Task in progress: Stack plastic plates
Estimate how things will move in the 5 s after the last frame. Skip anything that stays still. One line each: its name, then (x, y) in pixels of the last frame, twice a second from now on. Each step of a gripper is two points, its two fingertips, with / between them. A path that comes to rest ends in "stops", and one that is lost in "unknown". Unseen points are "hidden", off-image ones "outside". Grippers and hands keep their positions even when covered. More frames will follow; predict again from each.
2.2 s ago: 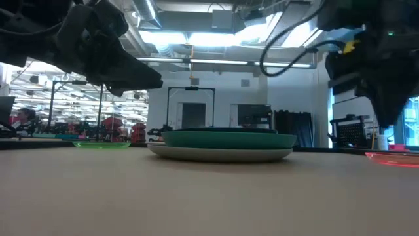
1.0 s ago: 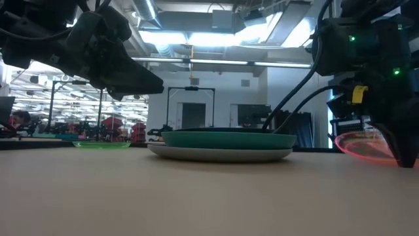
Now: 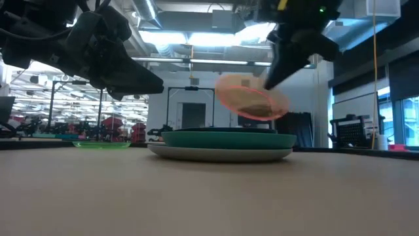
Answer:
translucent orange plate: (252, 97) (217, 93) (227, 116) hidden hidden hidden hidden hidden hidden hidden hidden
translucent green plate: (101, 144) (101, 144) (101, 144) (101, 144) (101, 144) (101, 144) (101, 144) (101, 144) (101, 144) (126, 128) (172, 94)
robot's left gripper: (163, 89)/(162, 84) (163, 89)/(162, 84) (163, 89)/(162, 84) (164, 82)/(163, 77) (151, 86)/(150, 85) (118, 119)/(120, 121) (112, 135)/(114, 138) (109, 147)/(111, 150) (110, 147)/(110, 148) (131, 123)/(131, 123) (166, 86)/(166, 86)
robot's right gripper: (268, 89)/(268, 89) (234, 81)/(234, 81) (243, 110)/(243, 110) (238, 98)/(235, 99) (289, 52)/(272, 61) (276, 72)/(266, 75) (271, 81)/(264, 82) (270, 87)/(264, 87) stops

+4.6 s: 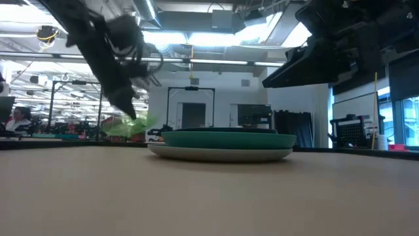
translucent green plate: (130, 126) (179, 90) (203, 90) (223, 95) (223, 113) hidden hidden hidden hidden hidden hidden
robot's left gripper: (134, 119)/(134, 119) (168, 78)/(168, 78) (191, 57)/(191, 57) (211, 87)/(211, 87) (211, 106)/(210, 107) (207, 91)/(209, 91) (193, 102)/(199, 102) (187, 141)/(193, 140) (193, 148)/(199, 147) (195, 149)/(198, 148) (196, 145)/(196, 145)

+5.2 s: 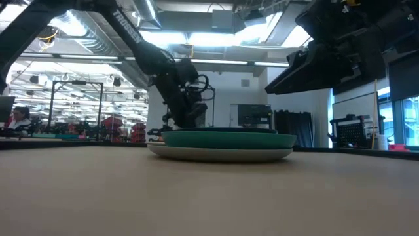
robot's left gripper: (196, 137)/(196, 137) (198, 101)/(198, 101) (210, 93)/(210, 93) (213, 112)/(213, 111) (210, 89)/(211, 88) (178, 70)/(178, 67) (138, 70)/(136, 66) (124, 71)/(122, 67) (118, 63)/(118, 63) (111, 61)/(111, 61) (111, 64)/(111, 64)
robot's right gripper: (273, 92)/(267, 92) (276, 98)/(270, 98) (276, 97)/(269, 96) (274, 94)/(268, 94) (272, 79)/(264, 81) (288, 63)/(279, 69) (293, 67)/(287, 72) (302, 61)/(300, 63) (332, 58)/(331, 59) (333, 63)/(333, 63) (333, 63)/(333, 63)

